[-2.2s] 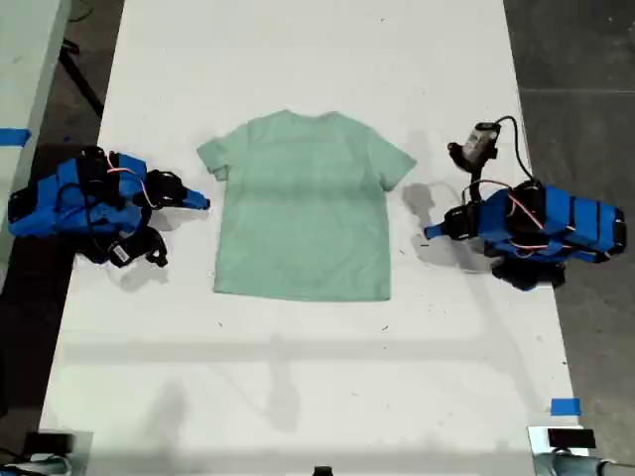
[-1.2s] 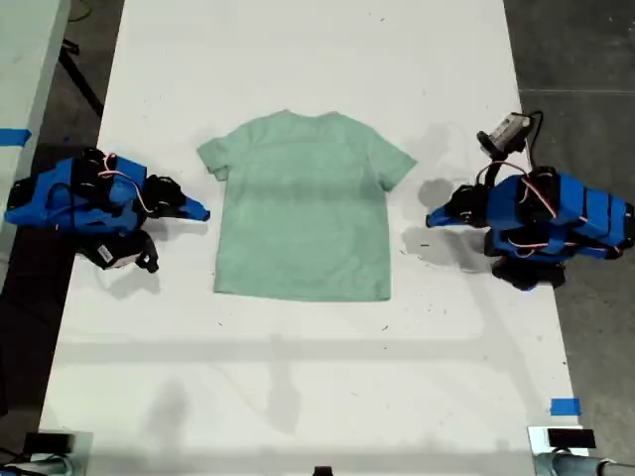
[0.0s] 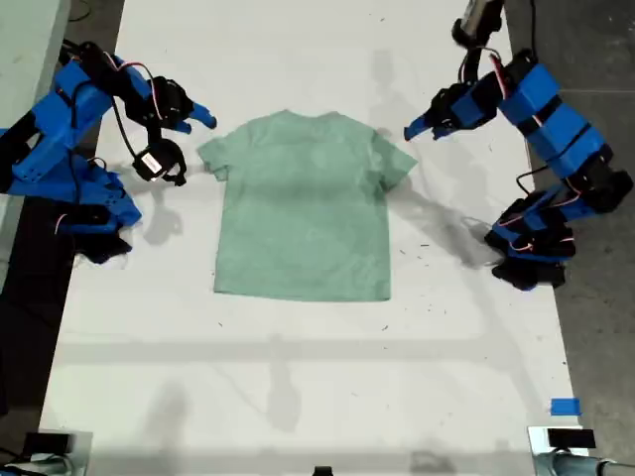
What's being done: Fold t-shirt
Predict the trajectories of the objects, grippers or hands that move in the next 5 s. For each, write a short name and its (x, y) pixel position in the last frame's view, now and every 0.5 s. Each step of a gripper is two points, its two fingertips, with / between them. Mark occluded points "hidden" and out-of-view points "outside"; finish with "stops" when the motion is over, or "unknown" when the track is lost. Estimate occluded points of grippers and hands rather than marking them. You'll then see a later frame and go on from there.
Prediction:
mint green t-shirt: (305, 205) (307, 205) (310, 204) (313, 203) (316, 202) (320, 201) (322, 200) (322, 200) (322, 200) (321, 200) (317, 198)
robot's left gripper: (194, 130)/(211, 127) (192, 132)/(210, 129) (195, 136)/(213, 134) (195, 138)/(213, 136) (195, 138)/(213, 136) (193, 140)/(211, 138) (193, 140)/(211, 138) (203, 143)/(222, 141) (224, 139)/(242, 138) (223, 146)/(237, 145) (232, 129)/(233, 129)
robot's right gripper: (435, 134)/(415, 132) (434, 152)/(412, 153) (427, 166)/(406, 167) (422, 159)/(422, 159) (428, 124)/(427, 124) (382, 131)/(381, 131) (347, 167)/(340, 167) (371, 140)/(352, 139) (387, 157)/(373, 158) (401, 157)/(390, 156) (410, 160)/(401, 160)

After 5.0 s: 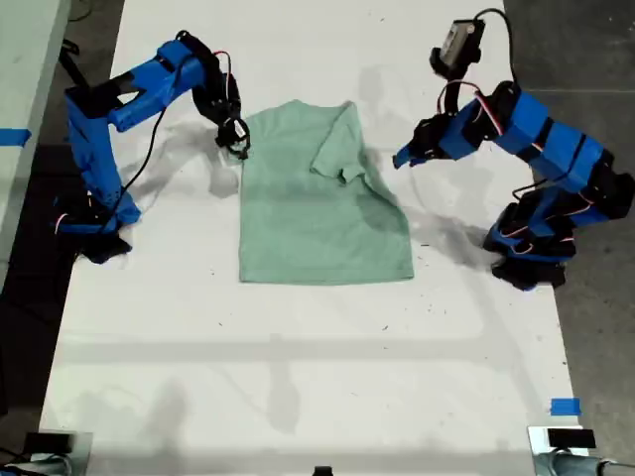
robot's left gripper: (232, 129)/(233, 129) (276, 120)/(277, 119) (308, 141)/(309, 141) (322, 133)/(333, 132) (272, 154)/(284, 157) (257, 212)/(269, 218) (255, 223)/(267, 229) (253, 223)/(264, 229) (253, 224)/(264, 230) (249, 225)/(260, 231) (238, 231)/(251, 236)
robot's right gripper: (410, 160)/(401, 160) (415, 163)/(407, 161) (424, 181)/(416, 179) (424, 190)/(416, 189) (423, 213)/(408, 215) (424, 237)/(405, 243) (419, 241)/(399, 247) (414, 239)/(412, 239) (385, 234)/(384, 235) (345, 256)/(342, 257) (347, 234)/(323, 239)

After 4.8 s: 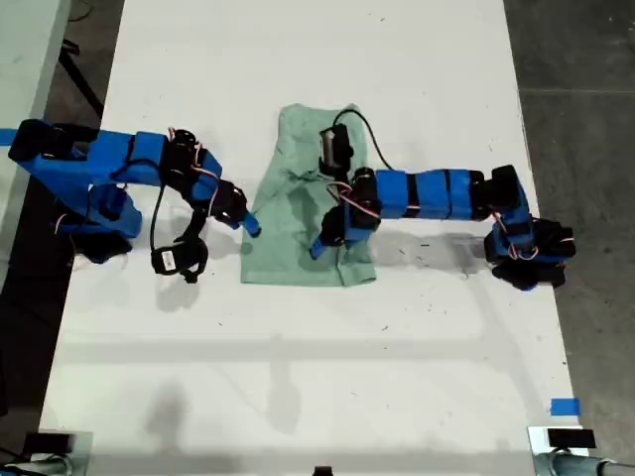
mint green t-shirt: (314, 201) (314, 201) (310, 201) (298, 201) (297, 200) (300, 200) (300, 200) (300, 200) (300, 200) (300, 201) (303, 206)
robot's left gripper: (242, 227)/(254, 233) (240, 236)/(253, 240) (244, 238)/(246, 239) (219, 208)/(219, 208) (267, 235)/(267, 235) (276, 233)/(293, 240) (218, 235)/(236, 244) (219, 260)/(237, 270) (236, 257)/(253, 265) (239, 260)/(246, 263) (252, 269)/(253, 270)
robot's right gripper: (346, 246)/(320, 252) (350, 233)/(328, 237) (351, 233)/(329, 237) (354, 235)/(332, 240) (355, 235)/(333, 240) (357, 236)/(337, 241) (367, 248)/(348, 252) (362, 266)/(335, 270) (344, 270)/(318, 274) (331, 276)/(314, 278) (347, 278)/(346, 278)

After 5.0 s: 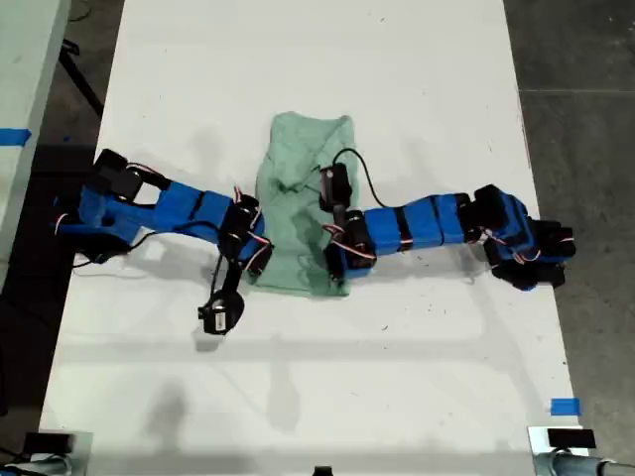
mint green t-shirt: (303, 206) (309, 228) (315, 192) (320, 176) (327, 160) stops
robot's left gripper: (252, 269)/(253, 270) (262, 290)/(263, 291) (291, 189)/(291, 189) (295, 146)/(296, 146) (304, 129)/(313, 130) (273, 118)/(288, 117) (252, 124)/(257, 124) (227, 207)/(227, 207) (230, 217)/(230, 217) stops
robot's right gripper: (347, 278)/(346, 278) (333, 286)/(332, 286) (333, 206)/(332, 207) (352, 171)/(351, 171) (364, 143)/(360, 142) (389, 130)/(362, 121) (438, 128)/(429, 124) (375, 209)/(375, 209) (340, 200)/(340, 200) (344, 163)/(344, 163) (359, 92)/(359, 92)

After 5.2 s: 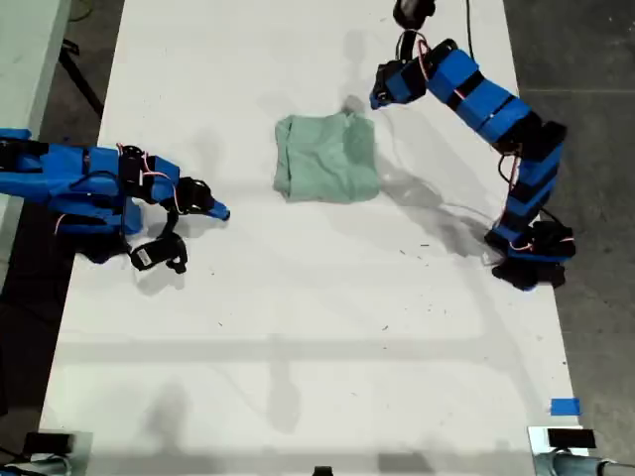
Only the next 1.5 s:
robot's left gripper: (227, 216)/(227, 216) (222, 213)/(222, 213) (198, 197)/(198, 197) (196, 191)/(196, 191)
robot's right gripper: (376, 103)/(376, 103) (436, 214)/(435, 214) (429, 233)/(429, 233) (429, 228)/(429, 228)

